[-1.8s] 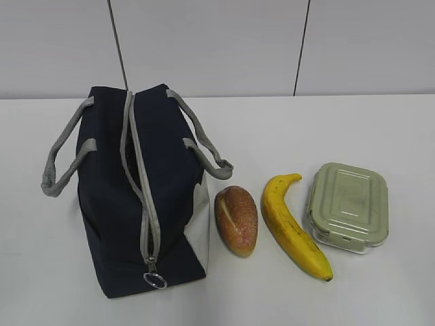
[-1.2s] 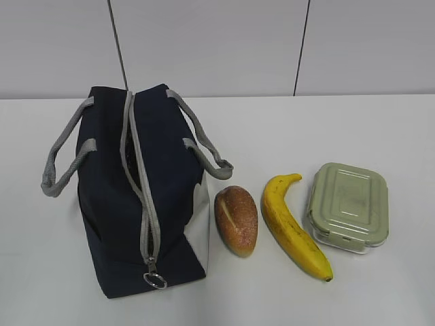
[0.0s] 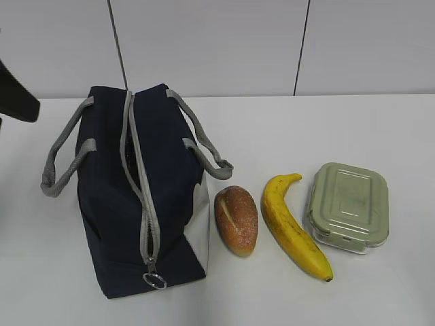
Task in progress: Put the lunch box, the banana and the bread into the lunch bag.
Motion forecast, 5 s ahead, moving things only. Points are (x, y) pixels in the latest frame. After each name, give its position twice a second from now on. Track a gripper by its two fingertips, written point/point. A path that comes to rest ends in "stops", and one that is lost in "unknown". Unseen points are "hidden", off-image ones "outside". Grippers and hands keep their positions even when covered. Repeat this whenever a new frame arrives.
navy lunch bag with grey handles: (140, 190) (140, 190) (139, 190) (136, 188) (135, 186) (137, 187) (137, 187) (137, 181) stops
robot's left gripper: outside/(30, 115) (73, 129)/(103, 117) (84, 143)/(114, 133) (96, 141)/(100, 140) (96, 135)/(96, 135) (104, 145)/(104, 145) (105, 144)/(106, 144) (102, 132)/(102, 132) stops
robot's right gripper: outside outside outside outside outside outside outside (413, 236)/outside (384, 209)/(415, 220) (382, 197)/(405, 215) (379, 203)/(400, 221)

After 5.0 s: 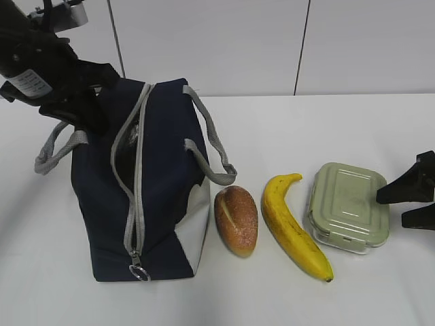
navy lunch bag with grey handles: (139, 179) (139, 179) (139, 179) (139, 179) (139, 179) (141, 179) (146, 177) (147, 177) (150, 177) (155, 177) (155, 177)
lunch box with green lid: (348, 208) (348, 208) (344, 206) (341, 205) (340, 171) (297, 120) (241, 38) (199, 74) (184, 96) (189, 135) (175, 150)
brown bread roll: (237, 221) (237, 221) (237, 221) (237, 221) (237, 221) (237, 221) (237, 221) (237, 221) (238, 221) (247, 221) (246, 221)
robot's left gripper: (105, 130)/(105, 130) (105, 130)/(105, 130) (105, 130)/(105, 130) (105, 130)/(105, 130) (105, 131)/(105, 131) (110, 130)/(110, 130) (118, 127)/(118, 127) (119, 126)/(119, 126) stops
robot's right gripper: (378, 202)/(400, 221) (361, 200)/(382, 225) (356, 205)/(374, 230) (357, 205)/(368, 221) (353, 172)/(360, 190) (312, 129)/(321, 147) (258, 33)/(269, 59) (220, 62)/(236, 87) (206, 85)/(222, 108) (206, 122)/(225, 139) (174, 141)/(195, 155)

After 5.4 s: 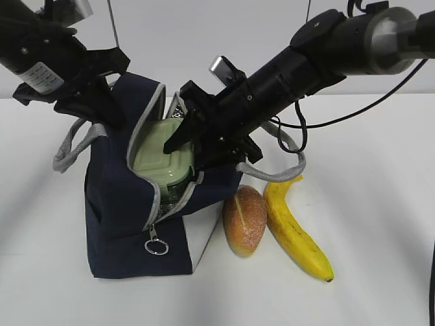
lunch box with green lid: (164, 160) (157, 168) (157, 176) (156, 185) (154, 187) (153, 189) (152, 190) stops
robot's right gripper: (168, 149)/(187, 164) (162, 163)/(180, 178) (164, 175)/(182, 189) (164, 179)/(184, 193) (149, 161)/(175, 180) (171, 130)/(193, 140) (217, 78)/(242, 82) (300, 165)/(327, 159) (309, 222)/(333, 212) (286, 238)/(316, 226) (273, 239)/(303, 227)

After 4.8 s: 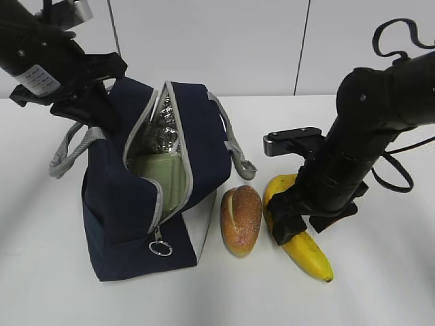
yellow banana: (294, 228) (294, 228) (299, 216) (314, 189) (304, 132) (233, 105) (183, 139) (170, 164) (156, 152) (148, 150) (143, 153)
robot's right gripper: (279, 240)/(309, 227) (274, 237)/(300, 227) (278, 242)/(297, 234) (288, 213)/(305, 205) (295, 134)/(314, 127) (201, 95)/(217, 96) (167, 137)/(184, 137) (158, 174)/(176, 176) (145, 142)/(164, 147) (121, 129)/(160, 143) (175, 119)/(208, 119)

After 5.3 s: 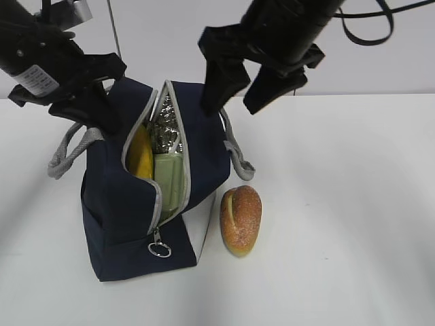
brown bread roll: (241, 221) (241, 221) (241, 221) (241, 221) (240, 220) (266, 219) (290, 167) (224, 145) (172, 134) (167, 144) (173, 169)
robot's right gripper: (210, 108)/(245, 105) (271, 210)/(307, 199) (246, 212)/(289, 209) (226, 213)/(268, 217) (220, 216)/(255, 219) (245, 218)/(272, 218) (282, 167)/(310, 167) (197, 87)/(221, 103) (158, 128)/(182, 141) (149, 126)/(182, 144) (153, 113)/(185, 130)

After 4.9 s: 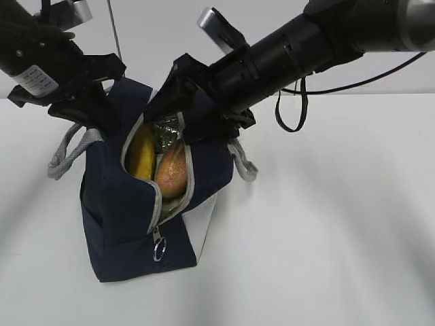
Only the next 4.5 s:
navy lunch bag with grey handles: (150, 180) (150, 180) (150, 179) (150, 179) (153, 176) (171, 162) (214, 138) (231, 142) (229, 150) (228, 153)
lunch box with green lid: (151, 194) (150, 194) (150, 194) (150, 194) hidden hidden (213, 170) (229, 172) (228, 180) hidden
yellow banana: (140, 156) (140, 156) (140, 156) (140, 156) (145, 152) (162, 141) (198, 125) (215, 124) (221, 129) (228, 130)
brown bread roll: (173, 169) (172, 168) (171, 168) (171, 168) (173, 167) (185, 160) (220, 143) (236, 145) (238, 149) (235, 149)
robot's left gripper: (116, 130)/(116, 130) (116, 130)/(116, 130) (116, 130)/(116, 130) (116, 130)/(116, 130) (116, 130)/(117, 130) (138, 117)/(138, 117) (180, 97)/(180, 97) (195, 94)/(195, 94) (188, 99)/(203, 96) (160, 69)/(186, 65)
robot's right gripper: (150, 119)/(183, 137) (175, 111)/(207, 121) (202, 111)/(234, 115) (205, 132)/(237, 134) (203, 142)/(206, 142) (219, 118)/(219, 118) (252, 100)/(252, 100) (261, 112)/(262, 112) (246, 115)/(261, 113) (236, 83)/(262, 85)

